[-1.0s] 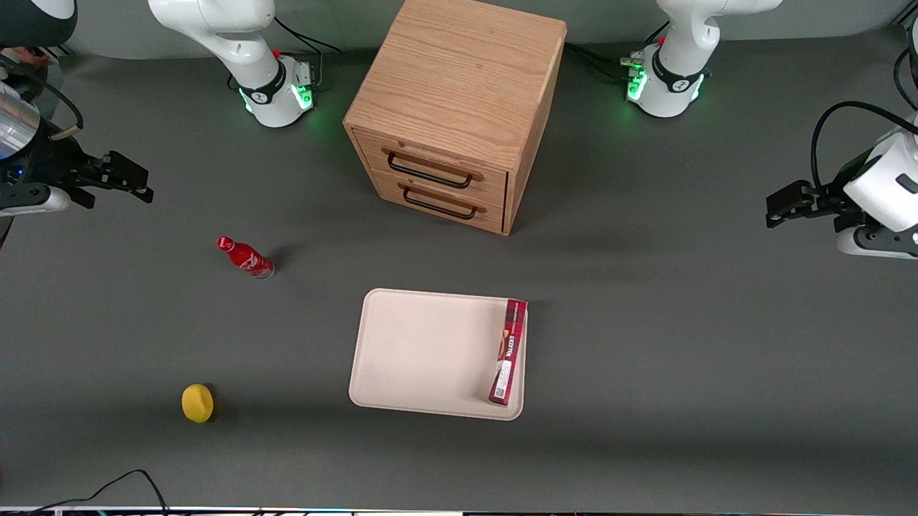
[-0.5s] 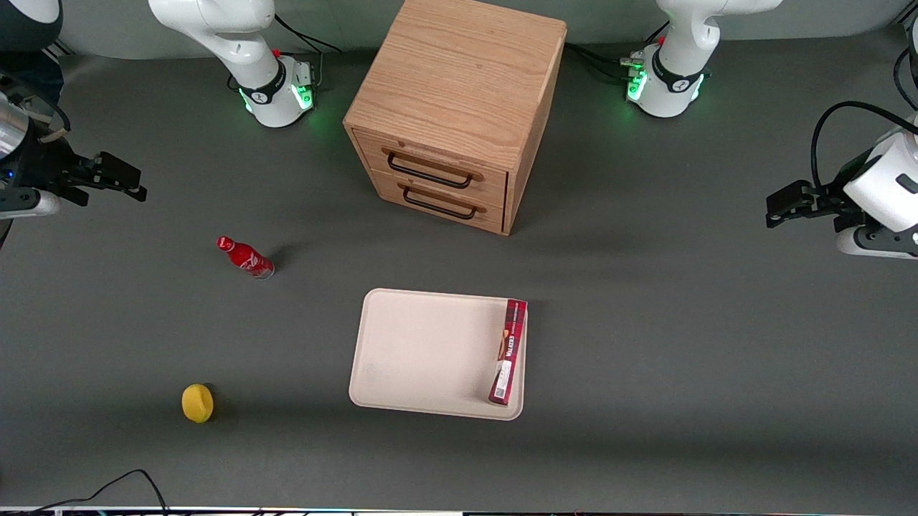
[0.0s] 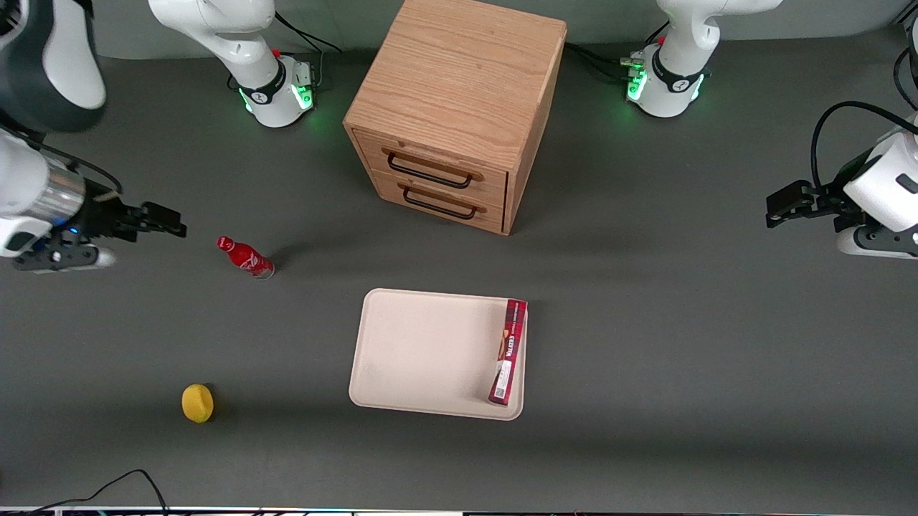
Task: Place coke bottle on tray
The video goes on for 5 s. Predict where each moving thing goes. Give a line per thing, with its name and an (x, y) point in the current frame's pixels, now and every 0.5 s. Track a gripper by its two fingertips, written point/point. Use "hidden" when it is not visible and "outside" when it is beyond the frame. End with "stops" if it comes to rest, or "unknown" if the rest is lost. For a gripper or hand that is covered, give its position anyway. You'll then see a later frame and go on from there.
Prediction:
red coke bottle: (248, 258) (248, 258) (248, 258) (242, 254) (213, 238) (155, 195) (159, 208) (288, 265) (379, 340) (379, 368) (379, 370)
gripper: (139, 237)/(184, 233) (197, 250)/(237, 246) (214, 251)/(246, 248) (227, 250)/(240, 249) (204, 237)/(217, 236) (113, 178)/(131, 177) (98, 188)/(116, 188) (261, 253)/(279, 256) (360, 332)/(375, 336) (362, 357)/(376, 362) (354, 359)/(382, 369)

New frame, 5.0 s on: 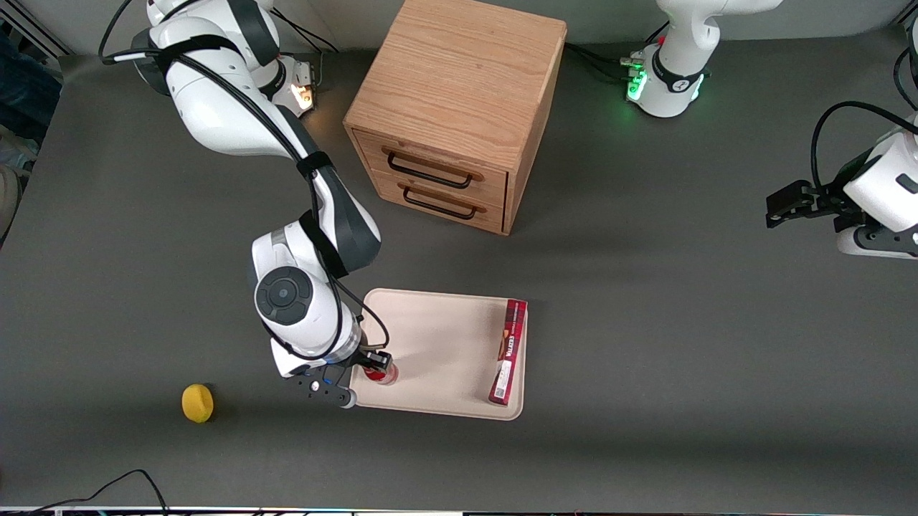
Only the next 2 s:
gripper: (354, 359)/(382, 369) (337, 347)/(380, 361) (267, 275)/(317, 281) (144, 186)/(195, 181) (131, 185)/(182, 183)

